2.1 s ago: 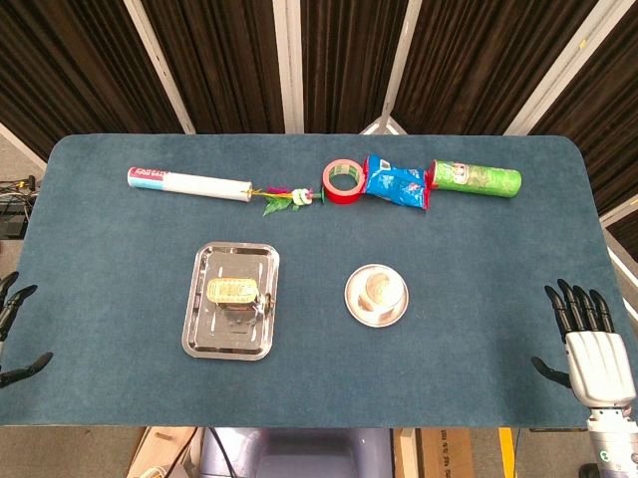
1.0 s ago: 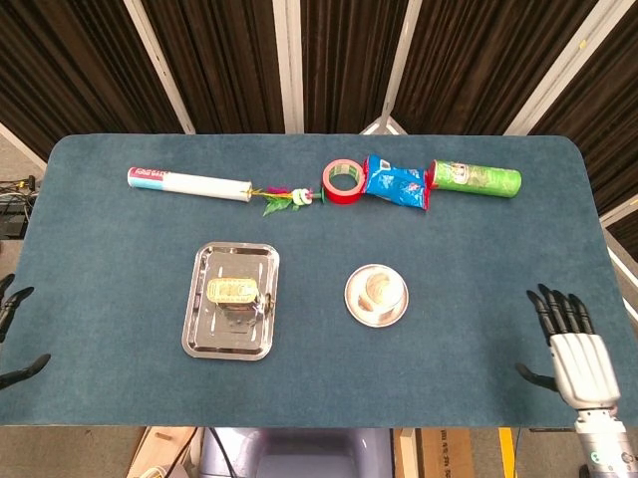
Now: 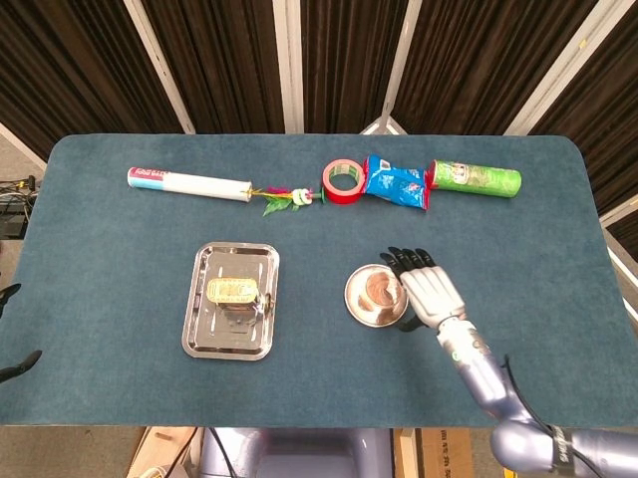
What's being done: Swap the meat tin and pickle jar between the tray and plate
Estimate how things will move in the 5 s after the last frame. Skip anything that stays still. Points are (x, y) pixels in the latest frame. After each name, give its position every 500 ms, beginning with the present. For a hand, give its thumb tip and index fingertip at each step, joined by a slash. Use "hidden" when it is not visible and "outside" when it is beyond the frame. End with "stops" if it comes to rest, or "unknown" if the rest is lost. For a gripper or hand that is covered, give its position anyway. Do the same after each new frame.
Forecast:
clear pickle jar with brown contents: (383, 292) (383, 292) (383, 292) (383, 292) (372, 281) (330, 266) (320, 266) (315, 272) stops
left robot hand: (41, 352)/(20, 285) (36, 349)/(13, 283) (34, 348)/(10, 283) (36, 348)/(12, 283) (29, 346)/(3, 282) (23, 343)/(0, 280) (20, 342)/(0, 279) (22, 342)/(0, 279) (46, 337)/(23, 272) (118, 319)/(111, 254) (184, 315)/(187, 252)
right robot hand: (399, 327)/(381, 255) (383, 320)/(363, 254) (384, 317)/(367, 262) (384, 315)/(373, 268) (375, 302)/(364, 255) (335, 286)/(323, 239) (324, 286)/(311, 240) (323, 298)/(299, 235) (422, 300)/(417, 229) (502, 353)/(516, 280) (512, 357)/(530, 285)

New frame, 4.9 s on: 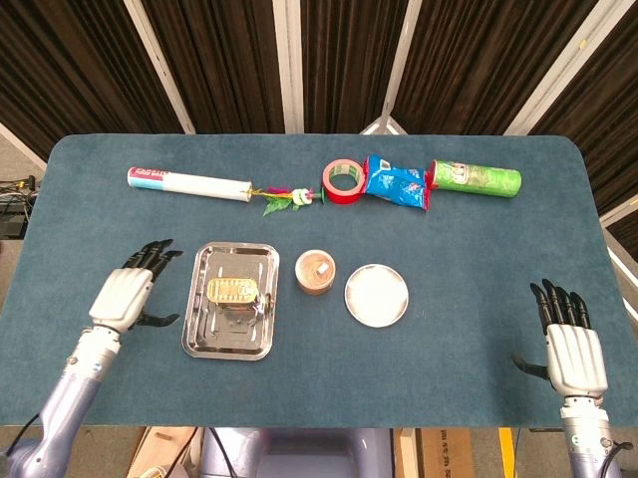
rectangular gold meat tin: (232, 294) (232, 294) (233, 294) (234, 296) (244, 294) (296, 304) (317, 319) (311, 330) stops
left robot hand: (178, 316)/(181, 252) (206, 312)/(211, 253) (224, 311)/(233, 266) (229, 311)/(239, 278) (239, 310)/(249, 277) (287, 321)/(300, 285) (310, 335)/(324, 300) (303, 347)/(321, 310) (299, 343)/(319, 300) (308, 312)/(326, 264) (319, 298)/(337, 245)
right robot hand: (512, 356)/(531, 285) (508, 358)/(525, 287) (509, 358)/(526, 286) (505, 356)/(523, 285) (508, 356)/(527, 284) (509, 356)/(528, 284) (514, 354)/(535, 283) (514, 354)/(536, 283) (517, 354)/(541, 282) (521, 349)/(547, 280) (521, 348)/(548, 279)

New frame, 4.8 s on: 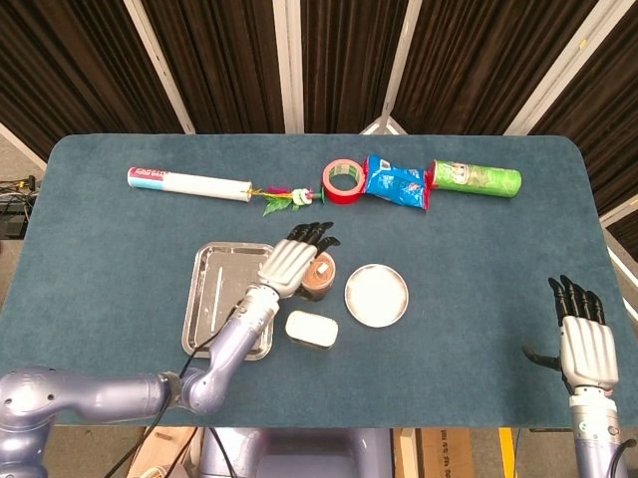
clear pickle jar with brown contents: (315, 272) (315, 272) (312, 271) (297, 260) (231, 275) (216, 289) stops
left robot hand: (319, 298)/(339, 243) (318, 299)/(334, 249) (316, 294)/(330, 253) (301, 281)/(314, 240) (238, 293)/(245, 254) (221, 314)/(231, 268) (203, 316)/(213, 262) (151, 329)/(151, 271) (102, 340)/(90, 281) (93, 335)/(77, 277) (93, 334)/(75, 276)
right robot hand: (522, 348)/(549, 279) (520, 349)/(546, 280) (517, 351)/(541, 280) (513, 351)/(536, 281) (511, 352)/(532, 282) (510, 352)/(532, 282) (504, 355)/(522, 283) (427, 365)/(425, 290) (336, 377)/(314, 300) (320, 361)/(304, 286) (322, 358)/(308, 292)

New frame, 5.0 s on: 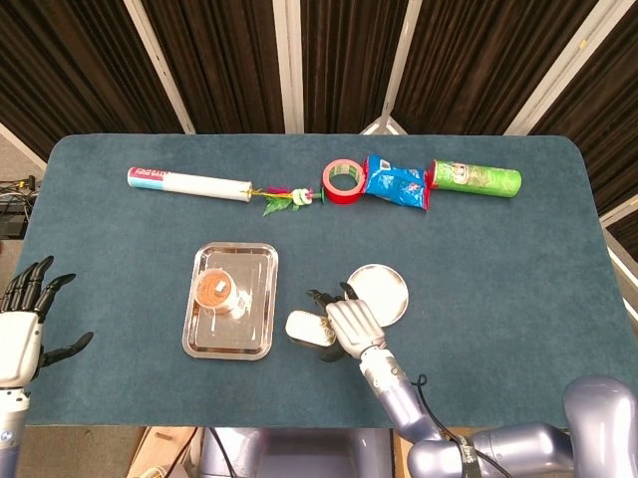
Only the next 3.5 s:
rectangular gold meat tin: (311, 330) (315, 322) (325, 309) (355, 287) (371, 285) (380, 290) stops
left robot hand: (93, 334)/(75, 276) (89, 331)/(70, 275) (86, 328)/(65, 274) (85, 327)/(63, 274) (86, 327)/(65, 274) (87, 328)/(67, 276) (87, 333)/(69, 281) (86, 345)/(71, 291)
right robot hand: (322, 358)/(308, 292) (325, 346)/(316, 293) (335, 329)/(331, 287) (360, 307)/(361, 267) (374, 303)/(377, 266) (390, 317)/(387, 256) (440, 311)/(451, 236) (486, 338)/(494, 269)

